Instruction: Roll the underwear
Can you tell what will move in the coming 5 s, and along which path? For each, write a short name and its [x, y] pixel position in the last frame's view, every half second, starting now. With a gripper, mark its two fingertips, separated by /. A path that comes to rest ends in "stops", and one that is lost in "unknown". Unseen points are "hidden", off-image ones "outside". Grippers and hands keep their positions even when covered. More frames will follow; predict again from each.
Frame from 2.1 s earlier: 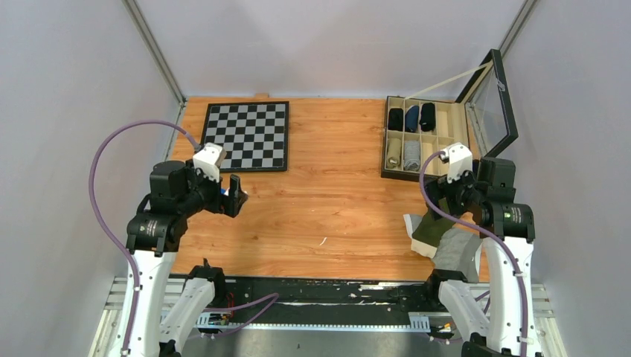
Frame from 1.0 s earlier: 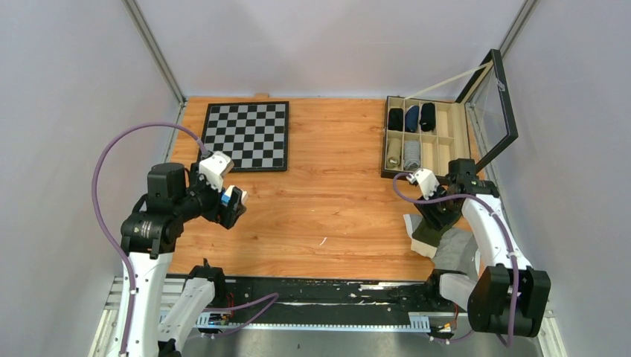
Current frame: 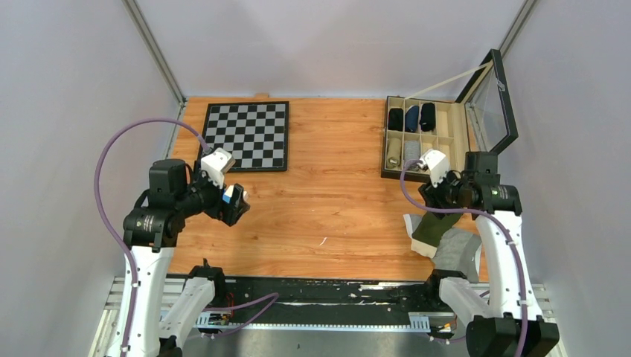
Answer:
olive green underwear with cream waistband: [434, 228] [432, 221] [430, 215] [428, 208] [401, 205] [367, 209] [339, 212] [339, 212] [338, 214] [339, 207] [342, 201]
robot's left gripper: [225, 189]/[249, 204] [225, 189]/[249, 205] [225, 189]/[249, 205] [227, 189]/[250, 204] [229, 185]/[252, 198] [239, 179]/[259, 189] [237, 178]/[258, 189] [235, 182]/[257, 192] [229, 169]/[253, 179] [290, 197]/[289, 229] [310, 205]/[316, 226]
robot's right gripper: [427, 207]/[438, 196] [420, 220]/[432, 212] [423, 221]/[428, 218] [432, 200]/[433, 199] [404, 201]/[405, 200] [352, 199]/[355, 194] [358, 215]/[358, 207] [341, 235]/[340, 223] [342, 233]/[342, 232] [343, 200]/[343, 200] [341, 201]/[341, 200]

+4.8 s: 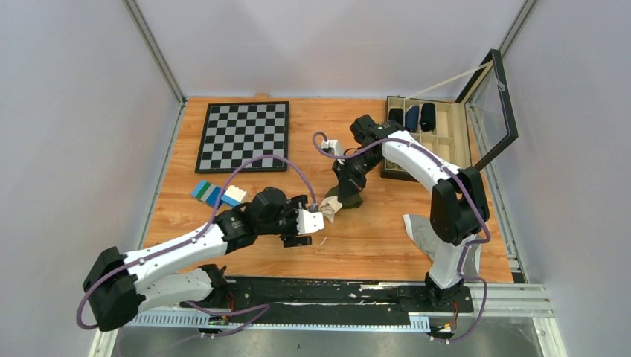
olive green underwear with cream waistband: [342, 202] [342, 199] [340, 199] [329, 197] [331, 203] [333, 210] [333, 210] [333, 210] [333, 208] [332, 205] [331, 220]
robot's left gripper: [306, 209]/[309, 234] [314, 204]/[321, 222] [320, 203]/[322, 209] [310, 204]/[310, 204] [316, 221]/[316, 221] [311, 207]/[311, 207] [312, 205]/[312, 205] [312, 205]/[312, 205] [310, 207]/[310, 207] [295, 194]/[295, 194] [276, 195]/[276, 195]
robot's right gripper: [340, 200]/[340, 199] [341, 196]/[341, 196] [340, 197]/[341, 197] [339, 209]/[339, 208] [332, 169]/[334, 166] [357, 190]/[362, 189] [345, 211]/[351, 212] [342, 214]/[348, 214] [345, 214]/[345, 213] [363, 193]/[363, 193] [370, 193]/[370, 192]

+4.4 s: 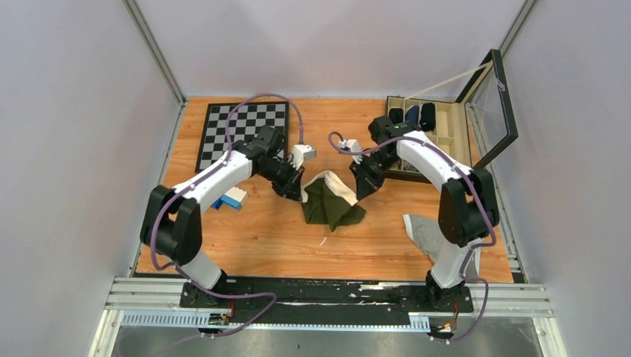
olive green underwear with cream waistband: [332, 201] [332, 216] [331, 230] [330, 243] [331, 245] [332, 232] [331, 212] stops
robot's left gripper: [301, 200]/[301, 200] [282, 185]/[282, 185] [272, 231]/[272, 231] [278, 236]/[278, 236] [277, 241]/[277, 241] [290, 220]/[290, 220] [280, 170]/[288, 176] [294, 184]/[299, 186] [288, 192]/[295, 192] [279, 207]/[287, 207] [291, 179]/[294, 179]
robot's right gripper: [358, 199]/[358, 198] [369, 181]/[369, 181] [373, 216]/[373, 215] [380, 233]/[380, 232] [384, 234]/[384, 233] [387, 206]/[387, 205] [376, 162]/[378, 158] [368, 181]/[371, 178] [368, 196]/[370, 194] [371, 218]/[373, 216] [364, 189]/[367, 187]

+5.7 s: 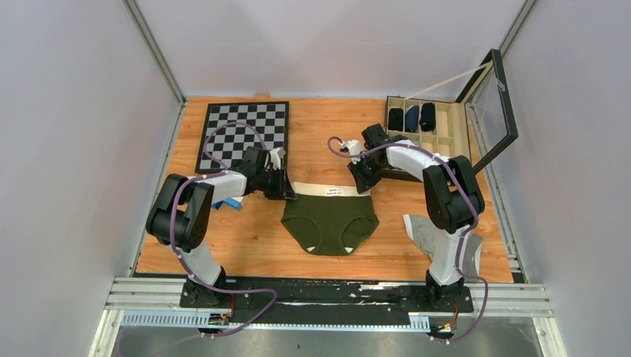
robot's left gripper: [292, 197]/[296, 197] [275, 188]/[287, 188] [276, 177]/[289, 180] [281, 187]/[288, 190] [287, 190]/[287, 190] stops
robot's right gripper: [359, 192]/[360, 191] [355, 191]/[356, 189] [411, 175]/[435, 164] [421, 200]/[440, 191] [398, 179]/[409, 167] [316, 210]/[315, 197] [286, 230]/[285, 219] [274, 235]/[274, 224] [276, 233]/[276, 223] [276, 229]/[276, 228] [273, 225]/[273, 221]

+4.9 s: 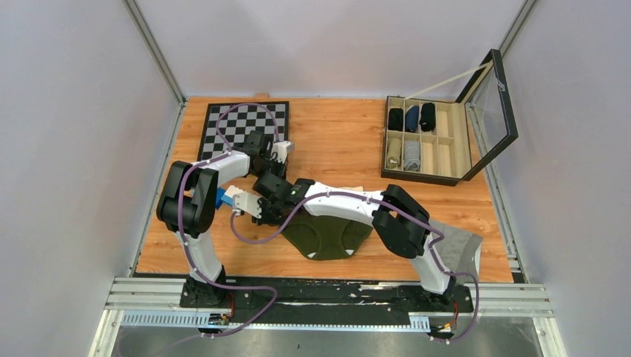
olive green underwear with cream waistband: [326, 221] [326, 221] [326, 221] [326, 221] [314, 228] [315, 230] [321, 230] [327, 231] [331, 232] [334, 232] [337, 233]
robot's left gripper: [287, 192]/[287, 192] [287, 192]/[287, 192] [287, 192]/[287, 192] [287, 192]/[287, 192] [278, 189]/[278, 189] [299, 183]/[299, 183] [325, 181]/[325, 181] [338, 185]/[338, 185] [350, 189]/[350, 189] [357, 195]/[357, 195] [360, 198]/[360, 198]
robot's right gripper: [272, 224]/[272, 221] [278, 231]/[278, 225] [279, 232]/[280, 225] [281, 230]/[281, 229] [261, 222]/[261, 221] [279, 227]/[279, 226] [301, 228]/[301, 227] [320, 233]/[320, 232] [337, 243]/[337, 242] [343, 248]/[343, 247] [354, 251]/[354, 243]

